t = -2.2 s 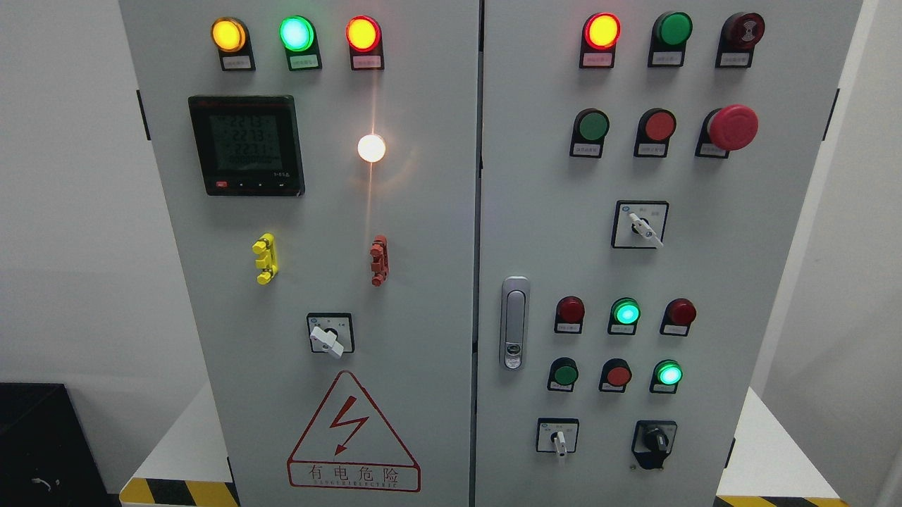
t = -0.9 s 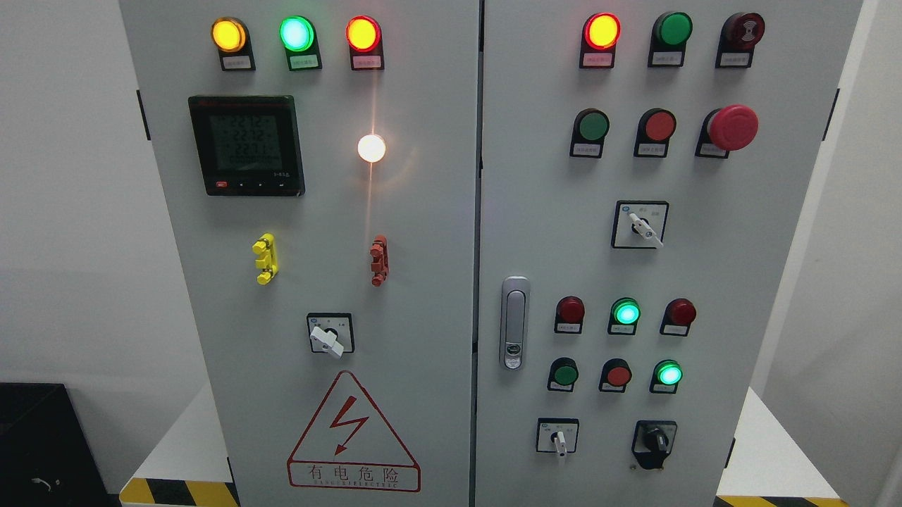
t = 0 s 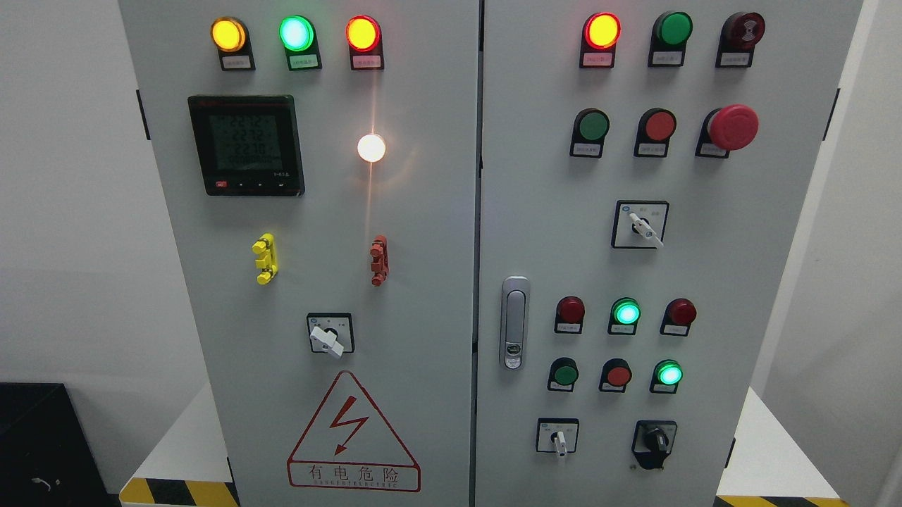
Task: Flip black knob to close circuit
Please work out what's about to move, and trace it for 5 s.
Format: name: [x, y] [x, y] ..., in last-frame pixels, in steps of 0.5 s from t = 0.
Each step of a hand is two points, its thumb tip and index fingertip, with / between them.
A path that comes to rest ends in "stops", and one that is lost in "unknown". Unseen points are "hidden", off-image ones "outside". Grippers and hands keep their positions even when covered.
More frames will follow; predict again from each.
grey robot hand: outside outside outside outside outside outside outside outside [630, 490]/[684, 489] [631, 471]/[685, 470] [634, 465]/[688, 463]

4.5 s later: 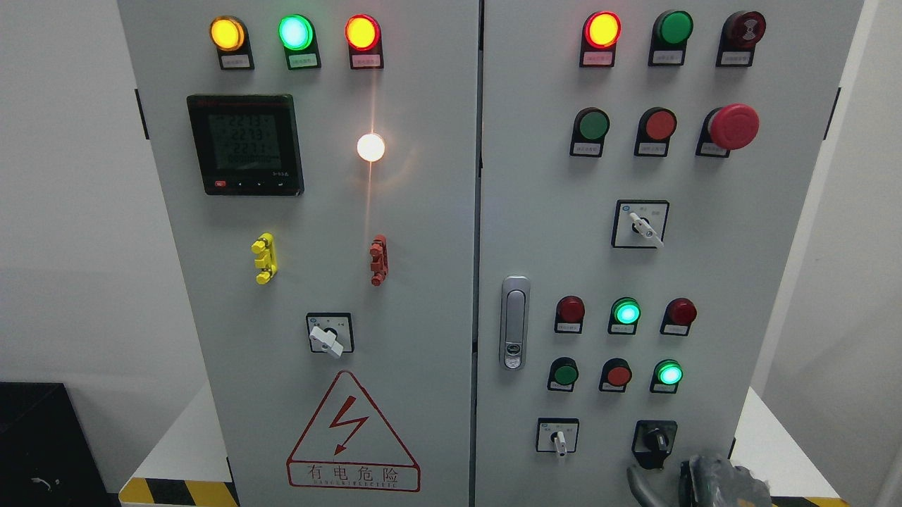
grey robot hand: [631, 470]/[685, 469] [634, 465]/[688, 463] [637, 460]/[691, 456] [639, 459]/[694, 455] [642, 460]/[697, 457] [646, 461]/[702, 458] [655, 464]/[712, 461] [661, 464]/[718, 461] stops

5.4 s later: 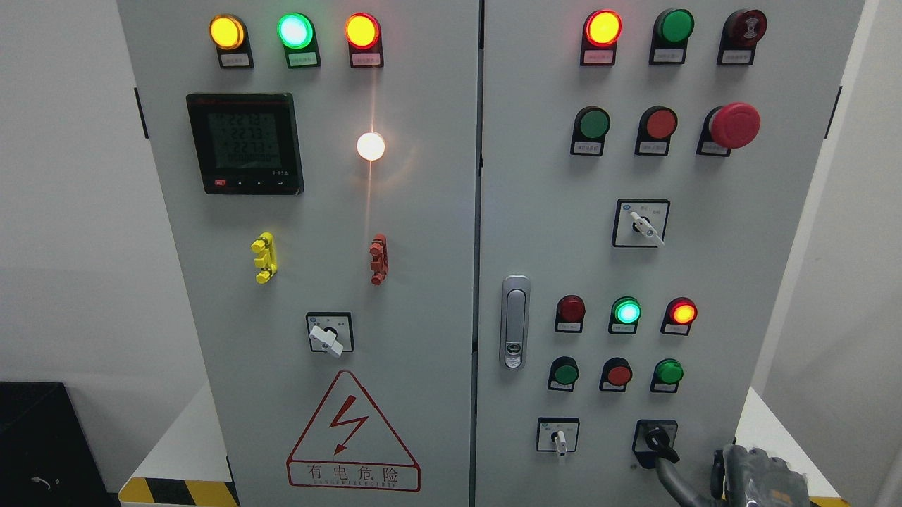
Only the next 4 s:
grey robot hand: [661, 462]/[719, 458] [650, 460]/[708, 457] [642, 458]/[697, 455] [632, 457]/[688, 455] [628, 459]/[686, 457] [635, 476]/[691, 476] outside outside outside

